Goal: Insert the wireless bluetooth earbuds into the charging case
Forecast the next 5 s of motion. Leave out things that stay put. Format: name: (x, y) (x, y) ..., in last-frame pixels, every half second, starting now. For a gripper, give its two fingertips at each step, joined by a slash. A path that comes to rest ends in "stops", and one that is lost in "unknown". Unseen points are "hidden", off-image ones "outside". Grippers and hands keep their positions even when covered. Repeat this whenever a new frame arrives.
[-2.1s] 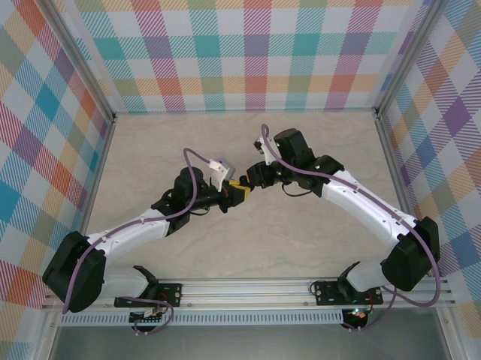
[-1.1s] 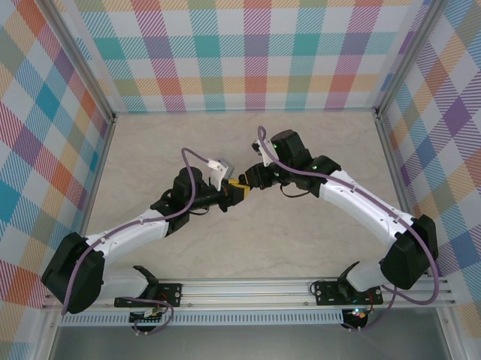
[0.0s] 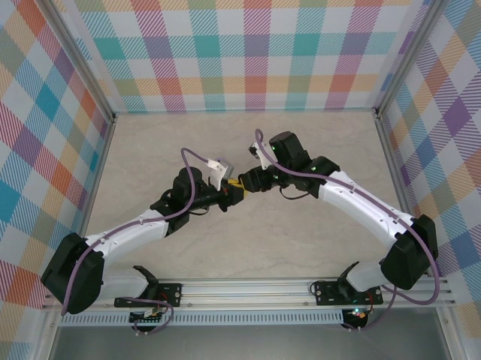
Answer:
black round charging case: (244, 182) (243, 182) (243, 180) (243, 181) (242, 182) (240, 182) (232, 181) (220, 183) (215, 185) stops
black earbud: hidden hidden (246, 182) (246, 183) hidden hidden (235, 182) (223, 185) (218, 187) stops
robot's left gripper: (244, 185)/(247, 187) (244, 184)/(247, 187) (243, 183)/(245, 186) (243, 184)/(246, 187) (243, 186)/(245, 189) (241, 186)/(244, 190) (232, 184)/(235, 188) (219, 189)/(223, 192) (215, 191)/(218, 194) stops
robot's right gripper: (242, 182)/(250, 178) (243, 179)/(254, 173) (247, 180)/(256, 175) (246, 181)/(256, 176) (245, 180)/(256, 176) (245, 179)/(258, 174) (257, 172)/(272, 169) (243, 192)/(255, 190) (230, 199)/(239, 198) (229, 201)/(236, 199) (234, 199)/(239, 198)

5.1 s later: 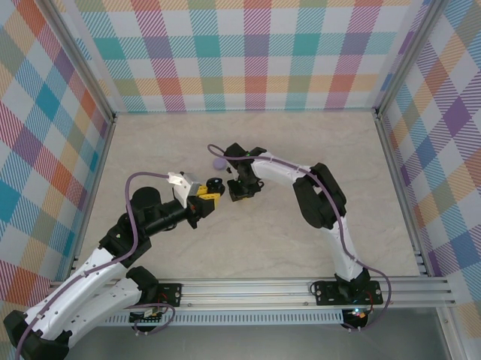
robot's right gripper: (237, 199)/(241, 198) (254, 201)/(259, 199) (257, 202)/(267, 199) (252, 201)/(257, 200) (255, 203)/(257, 203) (259, 198)/(262, 198) (258, 192)/(260, 192) (258, 188)/(261, 187) (250, 184)/(259, 183) stops

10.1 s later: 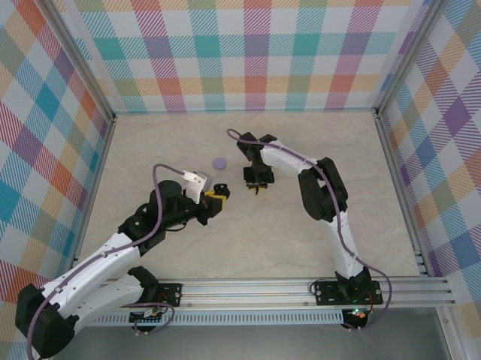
black round charging case: (221, 191) (220, 193) (224, 192) (234, 190) (240, 183) stops
black earbud: (224, 192) (224, 193) (227, 193) (237, 191) (243, 184) hidden hidden hidden hidden hidden hidden
robot's left gripper: (221, 196)/(224, 198) (218, 196)/(222, 198) (221, 198)/(225, 200) (232, 193)/(235, 195) (239, 186)/(242, 189) stops
robot's right gripper: (254, 189)/(258, 189) (256, 190)/(259, 190) (259, 178)/(263, 177) (252, 166)/(256, 165) (241, 169)/(245, 167) (239, 170)/(243, 169) (237, 171)/(241, 170) (237, 172)/(241, 171) stops

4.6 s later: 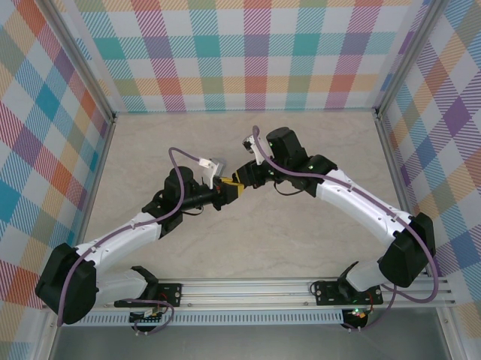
robot's right gripper: (236, 175)/(240, 173) (237, 176)/(240, 174) (238, 178)/(241, 176) (236, 181)/(242, 176) (235, 179)/(245, 172) (244, 170)/(255, 165) (244, 174)/(252, 170) (240, 179)/(246, 175) (237, 182)/(244, 178) (243, 174)/(253, 169) (259, 172)/(263, 170)

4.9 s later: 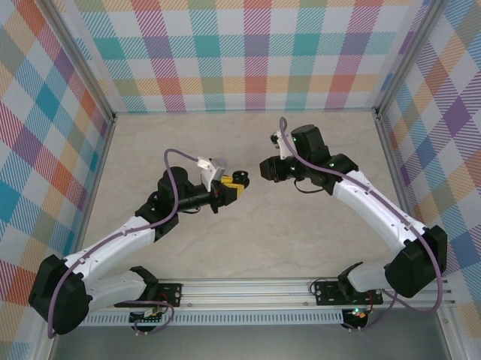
black round charging case: (240, 179) (246, 181) (249, 184) (248, 183) (249, 181) (250, 182) (251, 184) stops
robot's left gripper: (240, 184)/(243, 187) (245, 185)/(247, 189) (248, 186)/(250, 190) (248, 185)/(250, 188) (248, 184)/(252, 185) (249, 188)/(252, 188) (250, 186)/(254, 186) (246, 189)/(254, 189) (228, 183)/(246, 183) (195, 170)/(219, 173) (166, 168)/(192, 172)
robot's right gripper: (259, 169)/(264, 168) (250, 174)/(253, 173) (251, 175)/(253, 174) (260, 171)/(265, 169) (275, 169)/(282, 168) (278, 176)/(286, 174) (278, 177)/(286, 176) (279, 178)/(287, 177) (294, 174)/(307, 174) (329, 176)/(349, 179) (342, 174)/(361, 179)

